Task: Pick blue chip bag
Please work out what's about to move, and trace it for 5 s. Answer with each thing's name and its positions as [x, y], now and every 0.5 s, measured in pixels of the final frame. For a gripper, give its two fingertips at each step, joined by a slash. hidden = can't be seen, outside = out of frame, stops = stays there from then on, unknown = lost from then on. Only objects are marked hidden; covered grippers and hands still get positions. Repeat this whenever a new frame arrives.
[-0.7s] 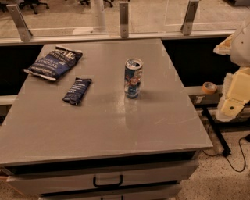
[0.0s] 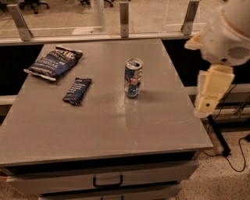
robot gripper with yellow fingers: [200, 115]/[186, 46] [149, 113]/[123, 48] [131, 112]/[99, 48] [123, 103]/[89, 41] [102, 77]/[66, 21] [89, 69]/[59, 20] [82, 69]/[54, 21] [74, 68]/[50, 20] [61, 69]/[49, 21] [53, 74]/[53, 28] [52, 81]/[56, 39]

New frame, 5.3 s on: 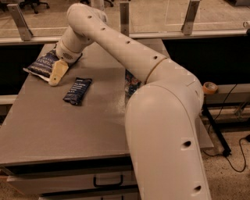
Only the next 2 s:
blue chip bag: [54, 64] [49, 65] [45, 64] [46, 61] [48, 57]
robot gripper with yellow fingers: [52, 84]/[58, 46] [50, 83]/[56, 51] [50, 77]/[53, 60] [51, 71]/[53, 63] [54, 67]/[55, 61]

